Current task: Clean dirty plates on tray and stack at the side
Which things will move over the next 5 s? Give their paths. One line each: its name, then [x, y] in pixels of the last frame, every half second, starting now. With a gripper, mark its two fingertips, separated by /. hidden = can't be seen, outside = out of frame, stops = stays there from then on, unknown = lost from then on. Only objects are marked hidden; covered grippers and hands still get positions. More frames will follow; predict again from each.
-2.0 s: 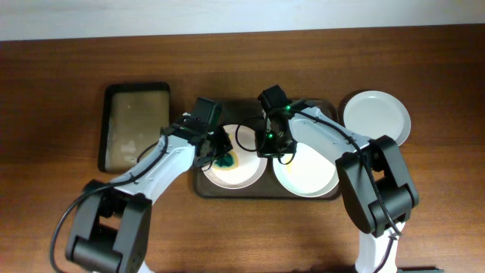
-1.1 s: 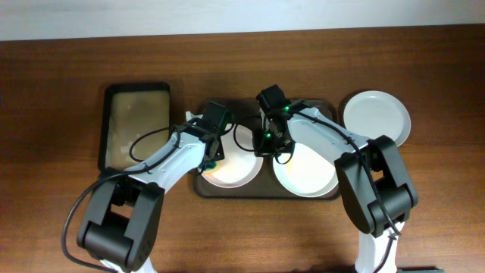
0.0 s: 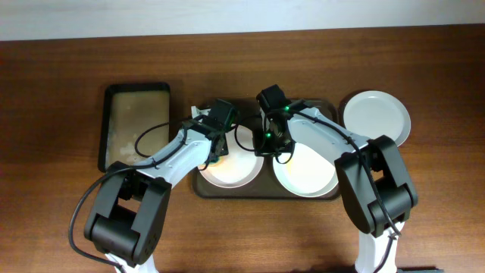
green and yellow sponge: [215, 155] [183, 151] [142, 146] stops
pale pink plate: [231, 155] [235, 149] [243, 138] [247, 111] [254, 108] [284, 105] [373, 103] [383, 108] [379, 114] [377, 118] [377, 118]
robot's left gripper: [204, 147]/[204, 147] [172, 127]/[172, 127] [132, 137]/[132, 137] stops
robot's right gripper: [262, 153]/[262, 153] [264, 155]/[265, 155] [271, 121]/[271, 121] [256, 102]/[256, 102] [258, 99]/[258, 99] [309, 102]/[310, 102] [407, 116]/[407, 116] [400, 127]/[409, 136] [364, 118]/[379, 128] [324, 153]/[343, 154] [326, 162]/[343, 164]

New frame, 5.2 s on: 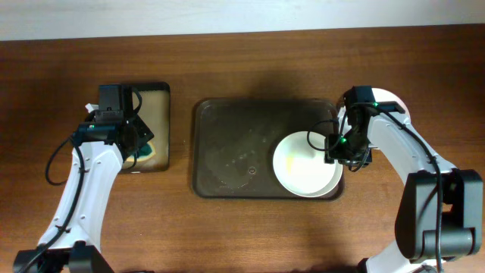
green and yellow sponge: [142, 148] [142, 148] [142, 148] [142, 148] [142, 148] [154, 141] [202, 149] [218, 153] [224, 154] [221, 144] [232, 147]
white plate: [307, 164] [307, 164] [305, 164] [303, 164] [300, 163] [277, 162] [252, 155] [245, 153] [243, 154] [239, 155] [237, 156]
robot's left gripper: [133, 140]/[133, 140] [133, 140]/[133, 140] [133, 140]/[133, 140] [133, 140]/[133, 140] [133, 140]/[133, 140] [143, 133]/[143, 133] [201, 143]/[201, 143] [239, 143]/[239, 143] [237, 148]/[237, 148] [203, 139]/[203, 139] [241, 147]/[241, 147]
robot's right gripper: [326, 161]/[345, 164] [328, 163]/[341, 164] [329, 162]/[346, 163] [327, 163]/[340, 165] [323, 162]/[336, 164] [307, 162]/[313, 162] [280, 155]/[280, 155] [275, 155]/[276, 155] [275, 155]/[276, 155] [269, 158]/[269, 158] [269, 158]/[269, 158]

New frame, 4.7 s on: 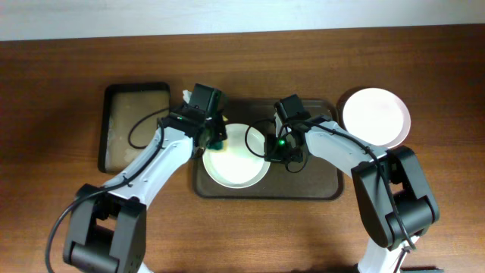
green and yellow sponge: [217, 136] [241, 155] [221, 155] hidden [146, 130] [144, 126] [142, 121] stops
white plate: [236, 155] [237, 157] [237, 157] [239, 158] [245, 158] [258, 145] [270, 132] [269, 117] [254, 103] [280, 95] [340, 93]
robot's left gripper: [215, 130]/[215, 130] [240, 148]/[240, 148] [208, 147]/[208, 147] [174, 117]/[174, 117] [133, 130]/[133, 130] [126, 120]/[155, 104] [120, 116]/[151, 99] stops
robot's right gripper: [269, 158]/[269, 158] [269, 158]/[269, 158] [269, 158]/[269, 158] [271, 160]/[271, 160] [274, 163]/[274, 163] [273, 162]/[273, 162] [298, 148]/[298, 148] [301, 110]/[301, 110] [269, 87]/[269, 86] [282, 81]/[283, 81] [383, 95]/[384, 95]

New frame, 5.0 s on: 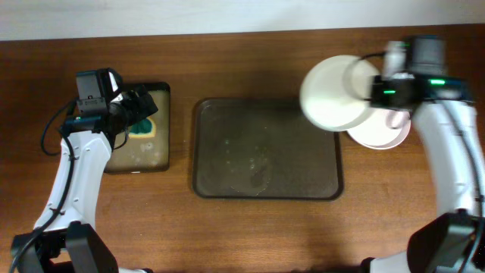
white plate: [340, 93] [377, 103] [376, 118] stops
robot's right gripper: [383, 95]/[384, 95] [407, 119]/[407, 119] [399, 118]/[422, 134] [401, 114]/[432, 138] [371, 169]/[405, 191] [371, 163]/[403, 185] [328, 169]/[366, 161] [311, 179]/[344, 163] stops

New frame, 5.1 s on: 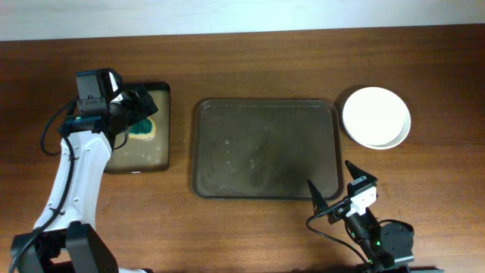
robot's left gripper: [119, 116]/[151, 99] [119, 116]/[151, 99] [119, 116]/[151, 99] [114, 116]/[147, 98] [95, 130]/[139, 123] [115, 159]/[157, 159] [117, 175]/[158, 171] stops

